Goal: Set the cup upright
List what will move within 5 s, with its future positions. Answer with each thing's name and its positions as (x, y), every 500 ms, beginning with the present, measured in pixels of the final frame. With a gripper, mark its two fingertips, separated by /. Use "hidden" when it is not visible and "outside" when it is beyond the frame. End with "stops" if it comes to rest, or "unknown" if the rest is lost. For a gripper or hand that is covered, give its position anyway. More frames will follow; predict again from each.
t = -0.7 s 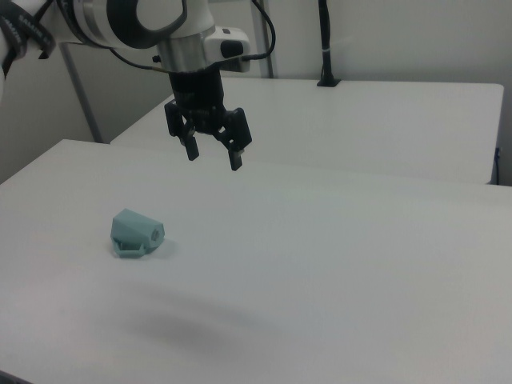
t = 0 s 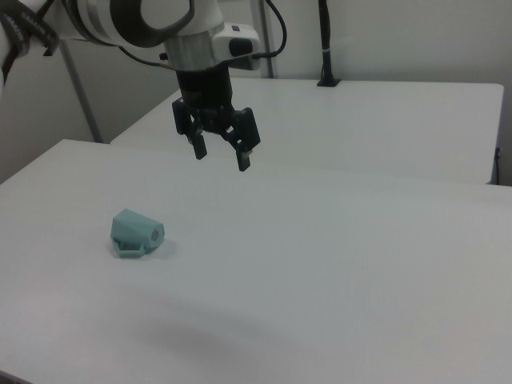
gripper: (245, 168)/(205, 157) (213, 154)/(176, 145) (157, 139)/(130, 139) (122, 150)/(103, 154) (114, 165)/(99, 174) (107, 175)/(96, 188) (113, 189)/(104, 206) (127, 207)/(120, 224) (137, 215)/(130, 233) (140, 218)/(134, 233) (140, 217)/(139, 221)

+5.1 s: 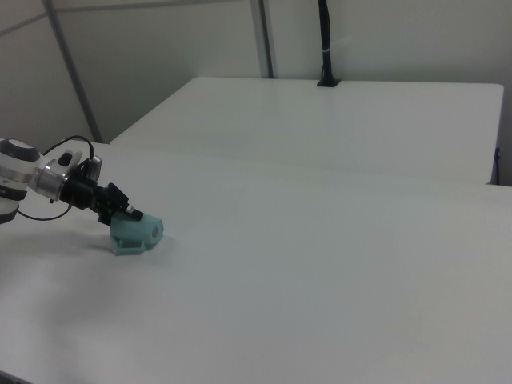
teal hexagonal mug: (135, 232) (134, 215) (132, 199) (136, 186) (176, 199) (202, 220) (216, 247) (219, 255) stops
gripper: (140, 217)/(138, 221) (138, 215)/(137, 217) (135, 217)/(134, 218) (147, 177)/(145, 177) (197, 192)/(195, 192) (232, 237)/(230, 235) (239, 262)/(237, 260) (238, 271)/(236, 270) (241, 271)/(232, 263) (239, 229)/(212, 210) (230, 163)/(194, 150)

